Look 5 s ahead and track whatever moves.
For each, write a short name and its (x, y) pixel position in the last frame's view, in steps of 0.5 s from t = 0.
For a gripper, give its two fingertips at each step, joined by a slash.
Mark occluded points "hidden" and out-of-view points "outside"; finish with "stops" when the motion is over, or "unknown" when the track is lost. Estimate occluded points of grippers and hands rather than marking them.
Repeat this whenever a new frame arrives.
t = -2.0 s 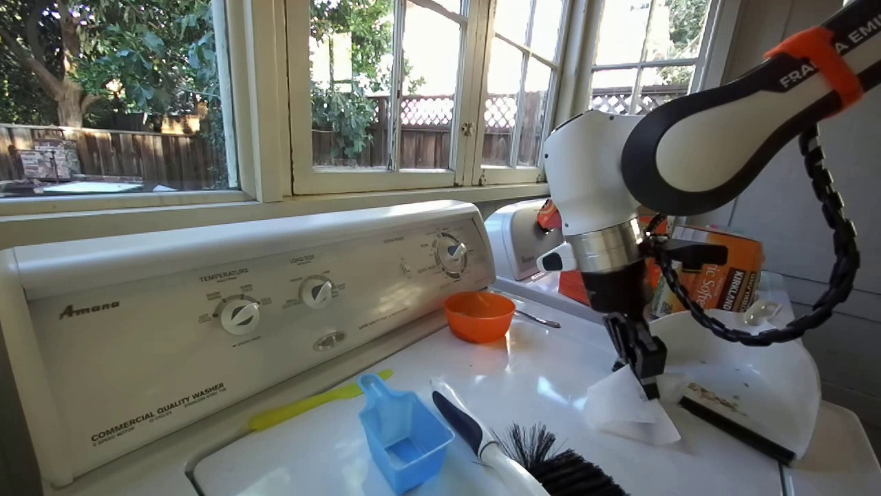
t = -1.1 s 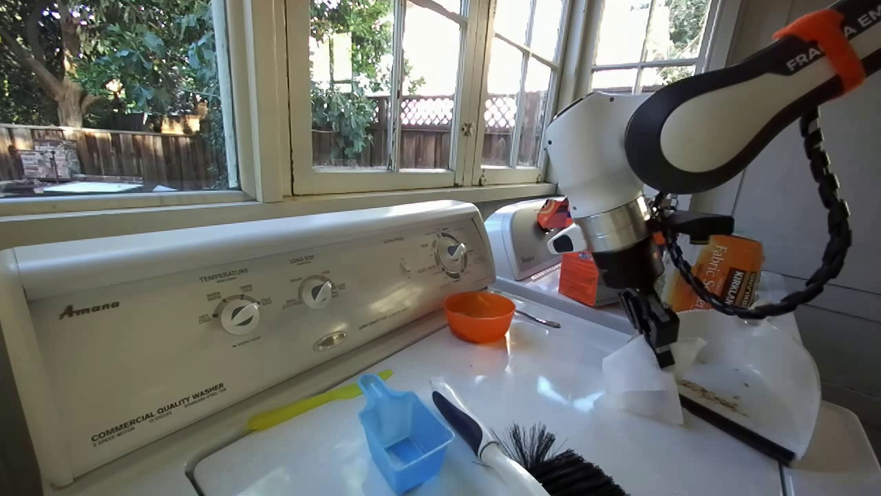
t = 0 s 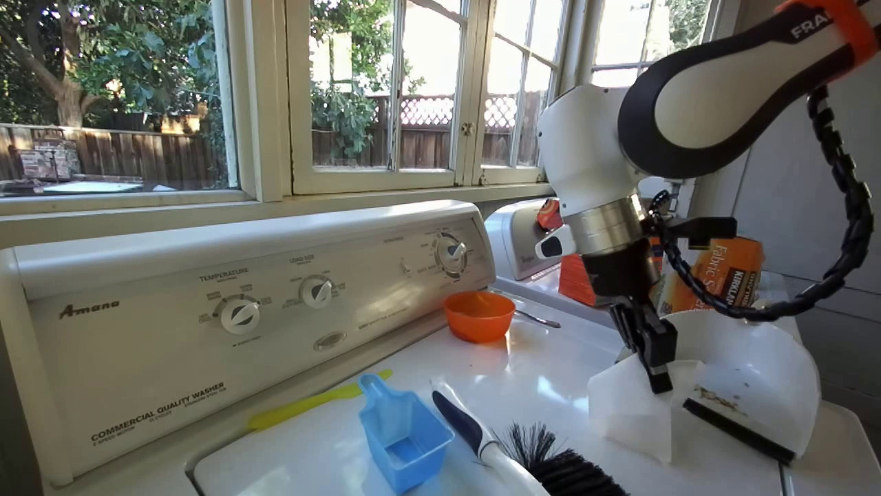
white paper towel: (637, 405) (655, 417) (658, 408) (661, 398) (654, 377) (632, 355) (606, 362) (603, 373) (613, 380) (624, 387) (651, 385)
gripper: (658, 385)/(662, 388) (674, 407)/(677, 411) (682, 396)/(685, 400) (679, 383)/(683, 387) (676, 361)/(678, 365) (654, 335)/(656, 338) (625, 345)/(626, 349) (615, 377)/(616, 381) (620, 379)/(622, 383) (646, 382)/(648, 386) (678, 371)/(681, 375)

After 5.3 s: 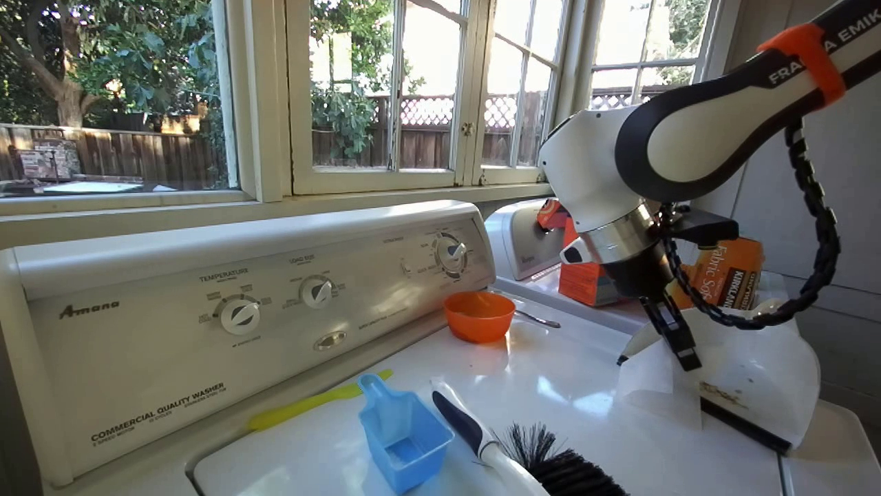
white paper towel: (668, 383) (634, 355) (610, 370) (611, 381) (617, 381) (628, 382) (633, 372) (628, 359) (622, 369) stops
gripper: (689, 362)/(692, 366) (660, 338)/(662, 341) (632, 361)/(633, 366) (636, 379)/(637, 384) (644, 378)/(645, 383) (660, 375)/(661, 379) (661, 361)/(662, 365) (652, 342)/(654, 346) (645, 359)/(647, 363) (644, 374)/(646, 379) (647, 375)/(648, 379)

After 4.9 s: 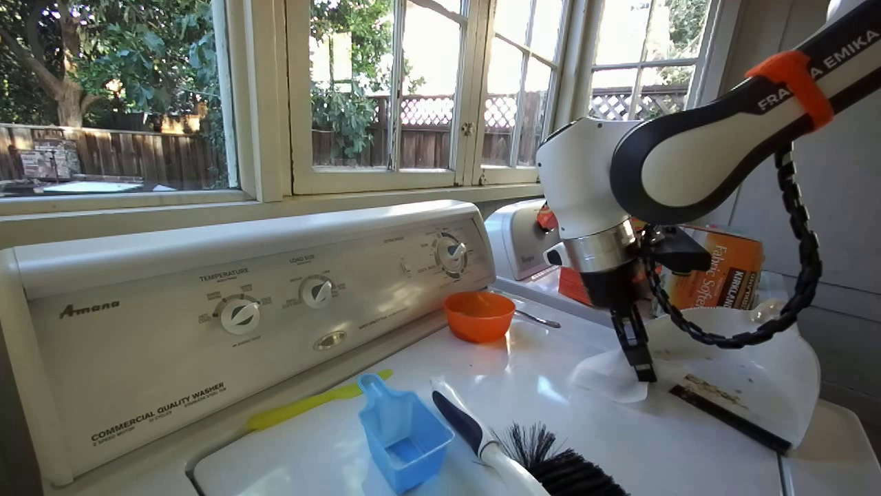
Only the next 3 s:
white paper towel: (618, 375) (626, 377) (632, 370) (619, 359) (596, 346) (577, 361) (575, 386)
gripper: (647, 375)/(648, 379) (656, 371)/(657, 376) (661, 362)/(662, 367) (654, 342)/(654, 346) (623, 333)/(623, 337) (604, 354)/(605, 357) (586, 338)/(588, 358)

